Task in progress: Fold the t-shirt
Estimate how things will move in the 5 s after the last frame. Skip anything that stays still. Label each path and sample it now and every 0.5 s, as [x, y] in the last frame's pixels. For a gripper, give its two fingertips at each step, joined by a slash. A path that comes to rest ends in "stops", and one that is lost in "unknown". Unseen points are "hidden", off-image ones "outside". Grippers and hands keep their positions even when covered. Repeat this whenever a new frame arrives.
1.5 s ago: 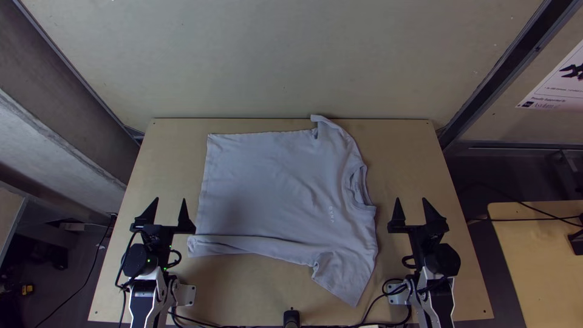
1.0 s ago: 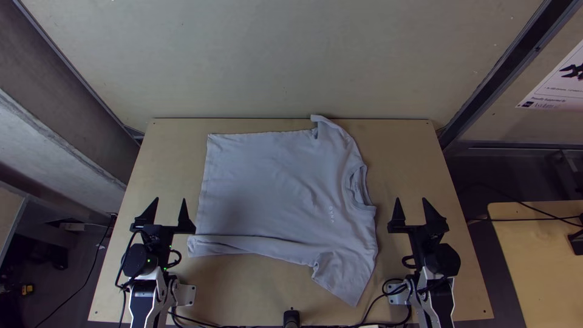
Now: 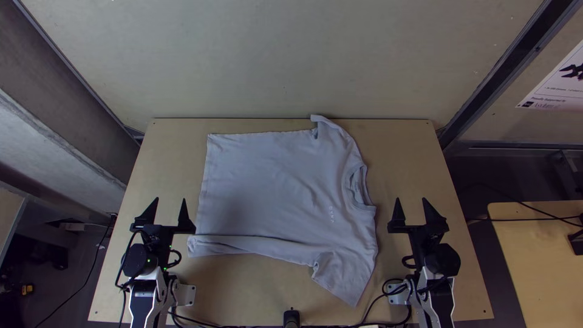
robot's left gripper: [159, 198]/[189, 200] [159, 198]/[189, 200] [159, 198]/[189, 200] [159, 198]/[189, 200] [161, 198]/[191, 200] [159, 196]/[189, 198] [150, 187]/[182, 190] [142, 155]/[176, 161] [147, 132]/[178, 139] [162, 127]/[188, 133] [182, 124]/[205, 130]
robot's right gripper: [396, 198]/[423, 198] [396, 198]/[423, 198] [396, 198]/[423, 198] [396, 198]/[424, 198] [396, 198]/[424, 198] [399, 196]/[428, 196] [411, 186]/[443, 187] [407, 150]/[440, 149] [397, 123]/[429, 121] [375, 120]/[403, 118] [357, 128]/[381, 127]

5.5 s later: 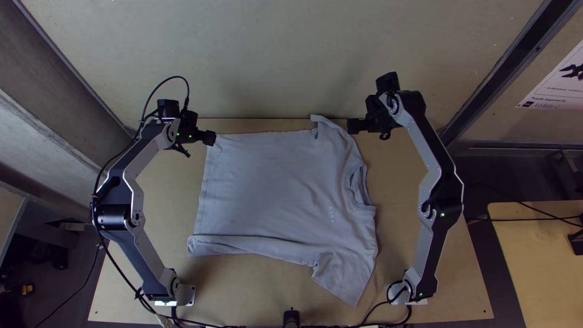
robot's left gripper: [195, 131]/[216, 137] [199, 133]/[219, 137] [204, 134]/[223, 138] [205, 136]/[224, 140] [205, 137]/[224, 141] [202, 136]/[221, 140] [201, 136]/[220, 139] [202, 135]/[220, 138] [197, 127]/[217, 129] [186, 135]/[207, 137] [196, 150]/[196, 150]
robot's right gripper: [346, 132]/[368, 130] [340, 143]/[361, 140] [341, 142]/[361, 139] [341, 141]/[361, 137] [339, 140]/[358, 137] [336, 139]/[355, 135] [334, 139]/[354, 134] [336, 131]/[356, 126] [337, 127]/[358, 121] [343, 132]/[365, 126] [341, 151]/[365, 142]

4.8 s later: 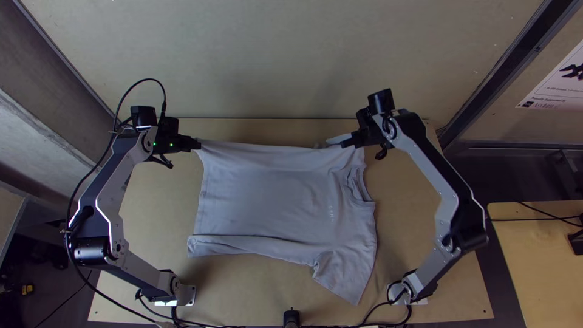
light grey t-shirt: [290, 206] [290, 213] [291, 220] stops
robot's left gripper: [185, 141]/[206, 143] [188, 156]/[206, 159] [196, 173]/[196, 173] [199, 189]/[199, 189] [188, 193]/[209, 197] [188, 199]/[208, 209] [200, 214]/[214, 231] [206, 220]/[214, 241] [209, 221]/[215, 243] [208, 229]/[212, 252] [209, 229]/[213, 252]
robot's right gripper: [341, 143]/[364, 135] [346, 165]/[370, 155] [348, 200]/[370, 187] [351, 220]/[372, 209] [353, 224]/[373, 213] [357, 239]/[377, 225] [362, 257]/[378, 237] [361, 264]/[374, 243] [365, 262]/[378, 241] stops

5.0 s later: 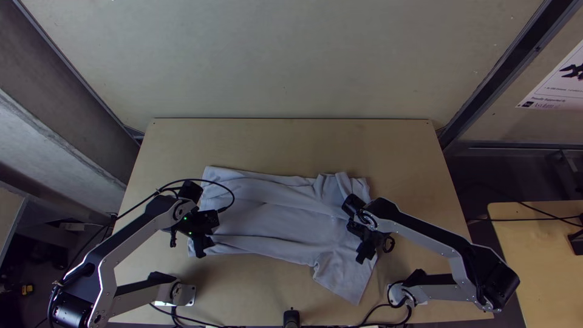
light grey t-shirt: [291, 221] [291, 220] [291, 215] [289, 208] [287, 201] [287, 198] stops
robot's left gripper: [209, 229]/[213, 252] [209, 228]/[213, 251] [204, 214]/[212, 236] [200, 204]/[209, 225] [200, 190]/[210, 209] [205, 175]/[214, 194] [215, 176]/[215, 176] [213, 164]/[223, 181] [208, 161]/[219, 177] [194, 163]/[208, 175] [183, 180]/[199, 186]
robot's right gripper: [363, 258]/[376, 237] [361, 256]/[373, 234] [357, 237]/[373, 219] [351, 222]/[368, 208] [350, 205]/[369, 197] [354, 196]/[372, 192] [355, 190]/[374, 189] [354, 183]/[373, 181] [358, 186]/[377, 184] [363, 178]/[384, 176] [349, 186]/[370, 178]

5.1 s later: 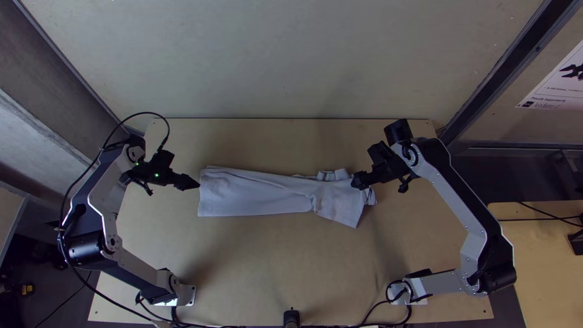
light grey t-shirt: [286, 194] [286, 194] [286, 194] [287, 194] [287, 194] [277, 195] [249, 198] [234, 199] [232, 198] [247, 196] [259, 193]
robot's left gripper: [184, 182]/[199, 187] [191, 194]/[203, 194] [197, 194]/[207, 192] [211, 192]/[221, 189] [215, 190]/[226, 187] [199, 196]/[209, 189] [171, 200]/[179, 192] [145, 203]/[154, 196] [184, 192]/[195, 191] [222, 182]/[235, 182] [252, 179]/[267, 179]
robot's right gripper: [348, 186]/[369, 179] [350, 185]/[371, 178] [350, 185]/[371, 178] [349, 185]/[370, 178] [349, 185]/[370, 178] [350, 185]/[371, 178] [350, 185]/[372, 177] [352, 187]/[373, 180] [351, 189]/[373, 181] [355, 188]/[377, 181] [360, 188]/[382, 181]

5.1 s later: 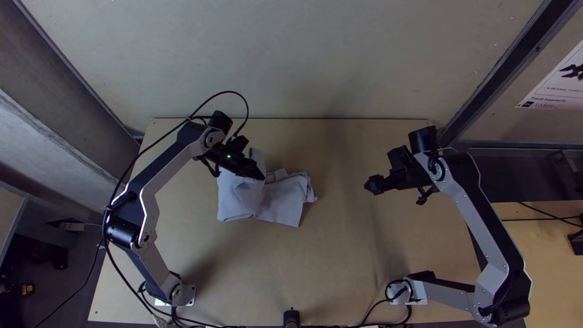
light grey t-shirt: [261, 192] [267, 192] [271, 193] stops
robot's left gripper: [256, 179]/[271, 180] [273, 181]/[288, 182] [288, 183]/[303, 185] [291, 186]/[306, 188] [294, 187]/[310, 188] [282, 178]/[297, 181] [250, 179]/[266, 183] [222, 178]/[242, 185] [194, 180]/[218, 189] [148, 184]/[180, 189] [135, 186]/[171, 190]
robot's right gripper: [361, 187]/[384, 181] [367, 189]/[390, 184] [369, 188]/[391, 184] [369, 188]/[392, 184] [369, 188]/[392, 183] [369, 189]/[392, 183] [362, 192]/[385, 186] [361, 192]/[384, 186] [372, 201]/[397, 195] [395, 206]/[425, 203] [402, 194]/[434, 190]

